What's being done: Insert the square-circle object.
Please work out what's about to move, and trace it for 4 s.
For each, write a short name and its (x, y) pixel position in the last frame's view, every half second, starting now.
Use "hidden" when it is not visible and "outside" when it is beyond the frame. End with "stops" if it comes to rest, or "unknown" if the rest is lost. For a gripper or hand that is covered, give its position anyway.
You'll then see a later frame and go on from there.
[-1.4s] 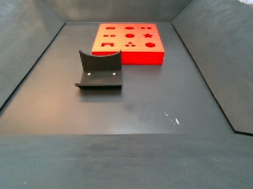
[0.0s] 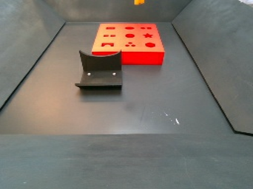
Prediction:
yellow two-pronged square-circle peg: (139, 2) (143, 4) (146, 7) (147, 8) (147, 9) (150, 10) (149, 11) (148, 12) (148, 14)

